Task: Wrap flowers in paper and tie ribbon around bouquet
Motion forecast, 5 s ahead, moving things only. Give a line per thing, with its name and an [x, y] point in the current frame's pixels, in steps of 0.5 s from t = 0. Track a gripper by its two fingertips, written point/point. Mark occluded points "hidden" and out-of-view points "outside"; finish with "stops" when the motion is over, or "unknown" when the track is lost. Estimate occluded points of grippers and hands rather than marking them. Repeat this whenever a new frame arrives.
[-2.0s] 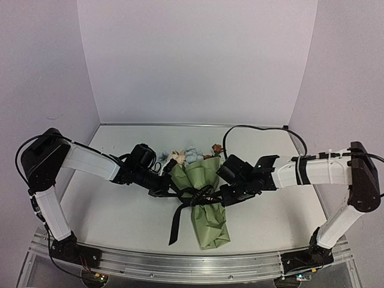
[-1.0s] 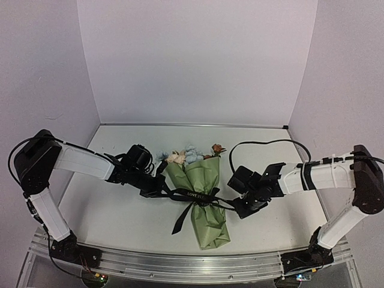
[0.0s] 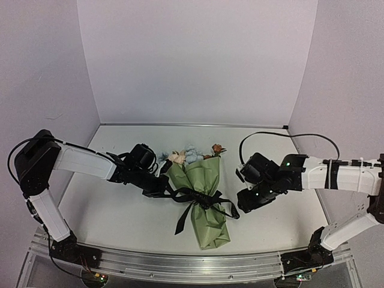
right gripper: [238, 205]/[239, 208] [218, 195]/[222, 199] [213, 194]/[218, 197] [213, 194]/[215, 197] [213, 194]/[215, 198] [219, 197]/[221, 201] [225, 200]/[226, 205] [221, 201]/[223, 207] [216, 206]/[218, 211] [213, 206]/[215, 212] [210, 204]/[213, 211]

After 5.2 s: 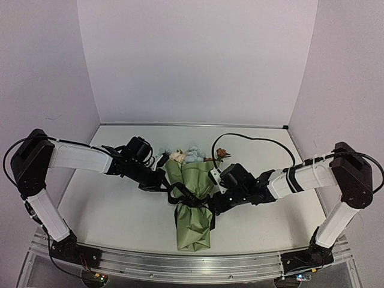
left gripper: [170, 189]/[169, 191] [170, 189]/[169, 191] [170, 189]/[169, 191] [169, 190]/[168, 193] [166, 193]/[165, 196] [163, 194]/[162, 197] [153, 191]/[152, 194] [145, 188]/[144, 191] [148, 185]/[148, 188] [161, 184]/[158, 190] [172, 187]/[169, 195]
right gripper: [208, 203]/[212, 211] [208, 203]/[212, 209] [209, 203]/[211, 208] [214, 202]/[216, 205] [226, 200]/[227, 202] [231, 200]/[232, 202] [234, 199]/[235, 202] [236, 199]/[237, 202] [233, 201]/[236, 210] [227, 202]/[234, 218] [227, 202]/[233, 218]

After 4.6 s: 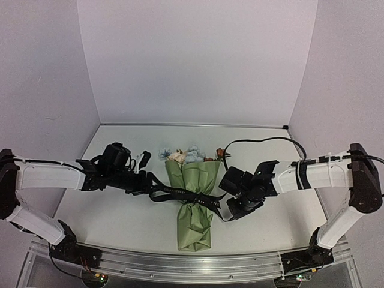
black ribbon: [191, 197] [191, 197] [191, 198] [189, 199] [187, 199] [186, 199] stops
left gripper: [163, 184]/[160, 191] [173, 188]/[170, 195] [172, 191]/[169, 198] [157, 197]/[155, 202] [148, 203]/[147, 206] [145, 204]/[144, 206] [143, 204]/[142, 207] stops
right gripper: [227, 202]/[233, 218] [227, 202]/[233, 218] [225, 203]/[230, 217] [224, 202]/[228, 209] [223, 203]/[226, 207] [217, 208]/[220, 214] [212, 213]/[215, 221] [214, 213]/[218, 220] [215, 205]/[219, 209] [211, 200]/[215, 204] [209, 200]/[212, 204]

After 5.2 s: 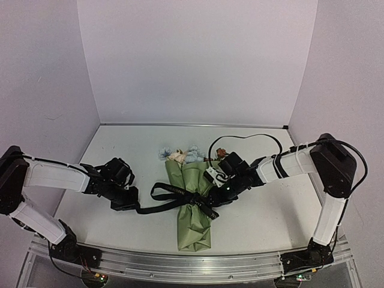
black ribbon: [184, 200] [184, 200] [186, 200] [189, 200] stops
left gripper: [140, 205]/[139, 208] [140, 205]/[139, 208] [140, 205]/[139, 208] [145, 198]/[144, 201] [157, 185]/[156, 188] [170, 191]/[168, 195] [169, 193]/[168, 196] [169, 189]/[168, 192] [168, 186]/[167, 189] [167, 184]/[166, 186] [166, 183]/[166, 185]
right gripper: [208, 200]/[210, 203] [216, 198]/[218, 201] [230, 195]/[232, 197] [239, 190]/[242, 194] [239, 189]/[244, 199] [235, 194]/[240, 200] [219, 201]/[224, 206] [205, 197]/[211, 204] stops

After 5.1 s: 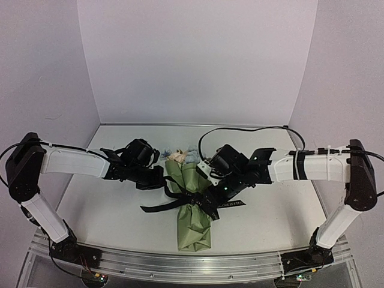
bouquet in green paper: [193, 195] [193, 195] [193, 195] [195, 196] [197, 197] [199, 197] [200, 197] [202, 197] [202, 197] [204, 198] [208, 199]
black ribbon: [191, 200] [191, 200] [191, 200] [192, 201] [194, 201] [196, 201] [197, 200] [198, 200] [198, 200] [200, 201] [202, 202]
left gripper: [166, 183]/[166, 185] [166, 183]/[165, 186] [164, 186]/[164, 188] [164, 186]/[163, 188] [164, 183]/[164, 185] [171, 178]/[170, 180] [181, 172]/[180, 175] [179, 176]/[175, 183] [185, 183]/[178, 191] [184, 189]/[182, 193] [178, 193]/[177, 195]
right gripper: [203, 196]/[209, 204] [201, 199]/[207, 207] [199, 200]/[204, 206] [201, 202]/[204, 206] [202, 204]/[205, 207] [204, 204]/[207, 207] [207, 200]/[209, 203] [209, 200]/[211, 203] [209, 200]/[211, 203] [212, 201]/[215, 204] [221, 204]/[224, 207]

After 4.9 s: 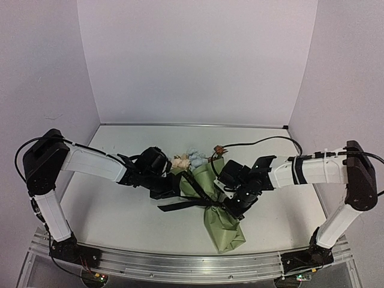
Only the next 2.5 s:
bouquet in green paper: [209, 199] [205, 200] [192, 195] [187, 200] [183, 198] [181, 197]
black ribbon: [203, 202] [199, 205] [184, 197] [178, 203] [174, 203] [170, 203]
left gripper: [181, 193]/[180, 196] [167, 192]/[166, 194] [152, 184]/[152, 187] [145, 189]/[145, 191] [147, 181]/[140, 186] [148, 174]/[136, 181]
right gripper: [222, 204]/[224, 207] [218, 206]/[221, 209] [204, 196]/[206, 199] [199, 205]/[201, 208] [203, 206]/[206, 215] [206, 208]/[209, 221]

